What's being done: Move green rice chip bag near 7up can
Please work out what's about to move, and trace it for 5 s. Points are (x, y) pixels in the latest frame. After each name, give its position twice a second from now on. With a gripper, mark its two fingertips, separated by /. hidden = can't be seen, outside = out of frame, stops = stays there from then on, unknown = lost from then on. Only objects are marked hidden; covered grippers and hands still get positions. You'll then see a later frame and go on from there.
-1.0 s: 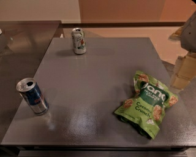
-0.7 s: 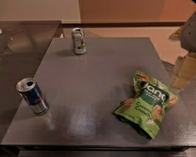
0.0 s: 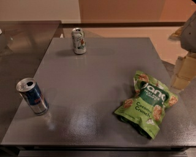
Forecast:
green rice chip bag: (147, 103) (147, 103) (147, 103) (147, 103) (147, 103) (147, 103) (147, 103) (147, 103) (148, 103) (144, 97) (134, 81)
robot gripper: (168, 39)/(174, 92) (157, 46)/(179, 101) (151, 49)/(180, 105) (146, 52)/(179, 107) (138, 61)/(178, 114) (131, 72)/(175, 120) (128, 79)/(173, 124) (132, 88)/(165, 120) (137, 94)/(157, 116) (135, 87)/(152, 110) (126, 70)/(141, 95)

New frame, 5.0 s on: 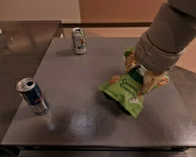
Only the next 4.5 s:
green rice chip bag: (134, 81) (132, 68) (132, 60) (126, 57) (118, 55) (110, 54) (104, 52) (98, 52) (95, 49) (95, 48)
robot gripper: (126, 70)/(141, 95) (127, 58)/(137, 80) (129, 50)/(135, 69) (124, 48)/(129, 66) (116, 46)/(121, 63) (108, 45)/(115, 61) (101, 43)/(108, 59) (96, 42)/(103, 58) (93, 40)/(99, 55) (92, 38)/(99, 55)

